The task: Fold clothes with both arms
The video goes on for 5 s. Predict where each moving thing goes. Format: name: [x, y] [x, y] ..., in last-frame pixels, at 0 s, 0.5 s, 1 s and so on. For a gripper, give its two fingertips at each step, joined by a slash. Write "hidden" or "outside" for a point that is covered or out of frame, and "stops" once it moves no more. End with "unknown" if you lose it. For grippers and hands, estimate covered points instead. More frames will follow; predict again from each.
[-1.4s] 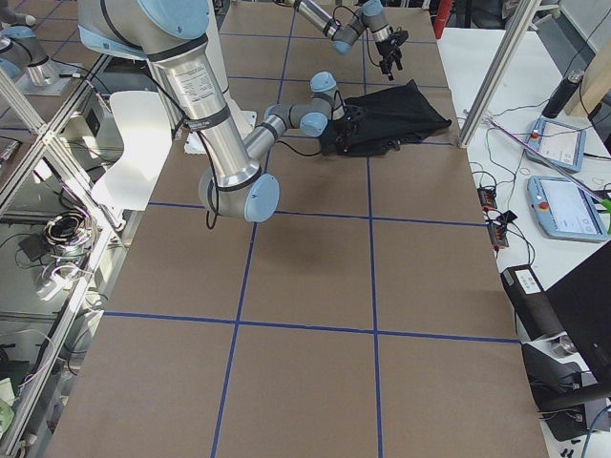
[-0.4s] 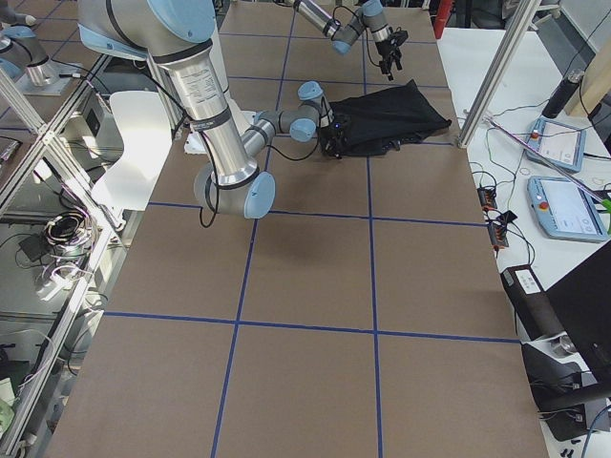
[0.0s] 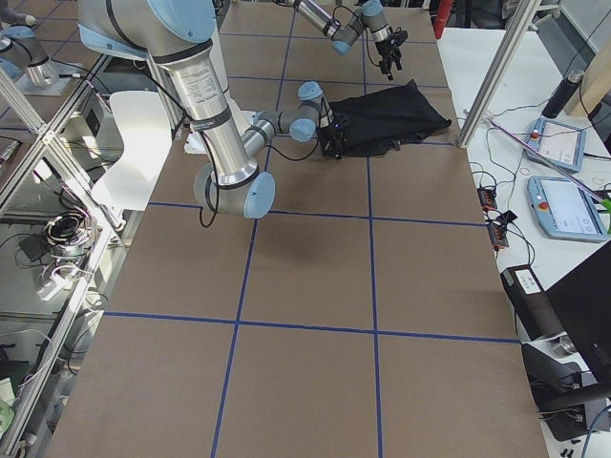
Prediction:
black garment: [384, 120] [383, 120] [383, 120] [378, 121] [368, 123] [360, 125] stops
robot's right gripper: [345, 148]/[339, 158] [344, 149]/[340, 156] [342, 150]/[342, 150] [331, 142]/[331, 142] [310, 134]/[310, 134] [318, 126]/[316, 134] [332, 121]/[328, 137] [346, 128]/[343, 139] [345, 138]/[344, 147] [347, 132]/[347, 141] [348, 133]/[347, 142]

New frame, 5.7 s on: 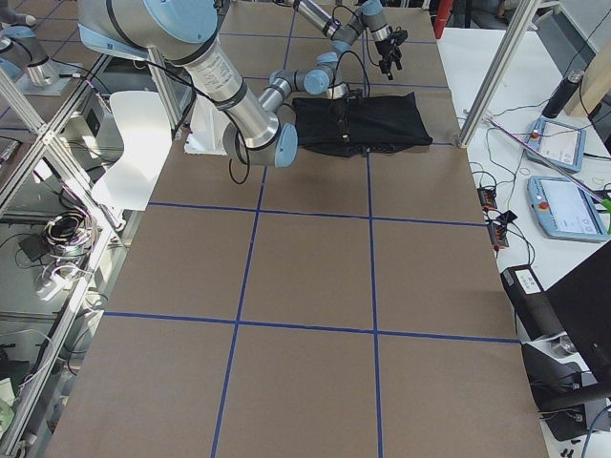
robot's right gripper: [347, 139]/[347, 144] [347, 146]/[348, 150] [341, 151]/[343, 156] [335, 129]/[336, 136] [314, 126]/[316, 133] [304, 130]/[305, 137] [299, 137]/[301, 142] [301, 142]/[302, 144] [306, 145]/[306, 145] [296, 154]/[296, 155] [305, 139]/[306, 148]

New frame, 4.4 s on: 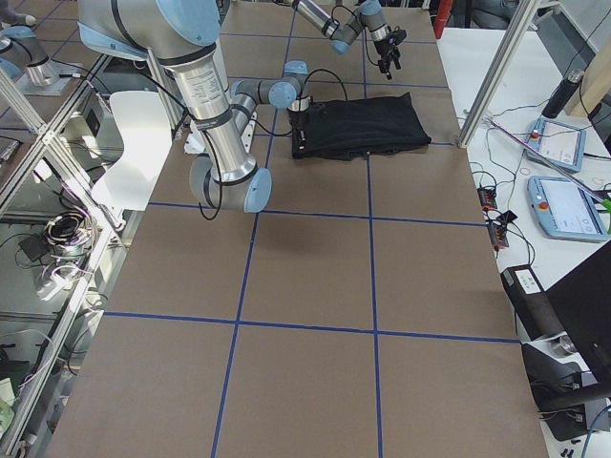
robot's right gripper: [298, 154]/[298, 155] [300, 143]/[301, 150] [330, 130]/[332, 142] [360, 131]/[363, 142] [366, 140]/[369, 149] [366, 139]/[368, 149] [363, 138]/[365, 148] [362, 141]/[364, 150] [366, 144]/[369, 153] [372, 162]/[377, 171] [372, 148]/[376, 160]

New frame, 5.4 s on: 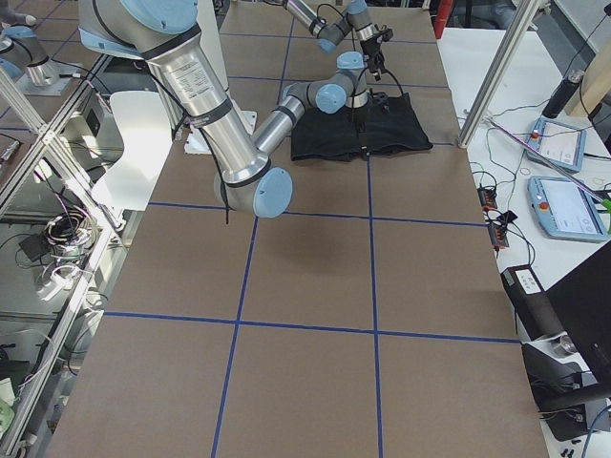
robot's left gripper: [376, 77]/[370, 83] [331, 86]/[328, 89] [297, 99]/[296, 101] [292, 107]/[293, 108] stops
robot's right gripper: [355, 136]/[357, 151] [340, 135]/[341, 153] [338, 136]/[339, 155] [338, 136]/[339, 155] [339, 136]/[339, 154] [339, 136]/[339, 154] [335, 137]/[334, 155] [325, 135]/[320, 153] [326, 140]/[320, 158] [324, 145]/[319, 160] [323, 147]/[319, 160]

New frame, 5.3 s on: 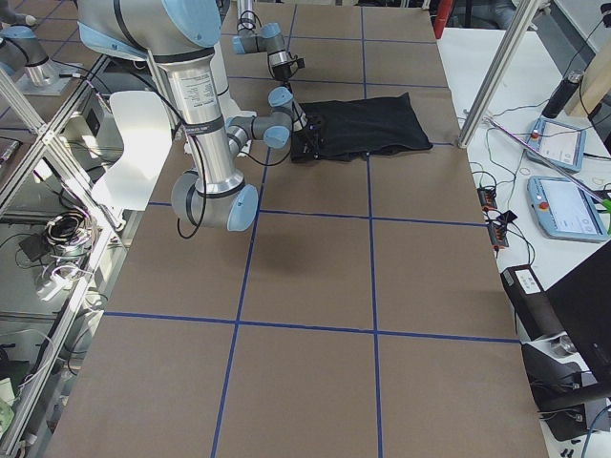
black garment: [357, 128] [357, 128] [356, 128] [354, 129] [348, 131] [343, 133] [341, 135] [346, 135] [352, 135] stops
robot's left gripper: [293, 110]/[293, 110] [293, 110]/[293, 110] [293, 110]/[293, 110] [291, 106]/[291, 107] [284, 92]/[284, 92] [288, 86]/[288, 86] [312, 84]/[312, 84] [344, 83]/[344, 84] [365, 91]/[365, 92] [371, 99]/[371, 99] [374, 107]/[374, 107]
robot's right gripper: [323, 148]/[319, 159] [322, 151]/[321, 156] [322, 152]/[321, 153] [311, 145]/[311, 145] [284, 131]/[284, 132] [293, 121]/[293, 122] [314, 128]/[314, 129] [333, 133]/[332, 134] [346, 133]/[346, 134] [359, 135]/[359, 136] [362, 147]/[362, 148]

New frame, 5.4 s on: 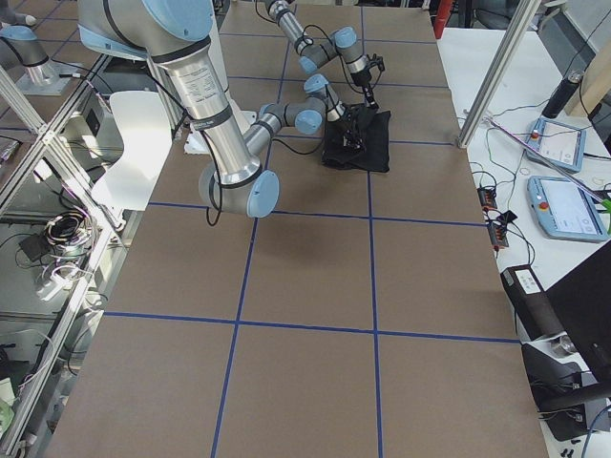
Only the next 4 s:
black garment: [355, 137] [356, 137] [356, 137] [356, 138] [356, 139] [356, 139] [360, 140] [367, 142] [367, 143]
robot's left gripper: [375, 110]/[375, 111] [379, 98]/[378, 106] [381, 75]/[375, 84] [380, 72]/[373, 80] stops
robot's right gripper: [364, 149]/[363, 151] [376, 137]/[372, 149] [367, 114]/[363, 132] [349, 118]/[348, 131] [349, 123]/[353, 131] [357, 130]/[361, 134] [392, 145]/[393, 145] [412, 136]/[414, 137] [393, 123]/[398, 133]

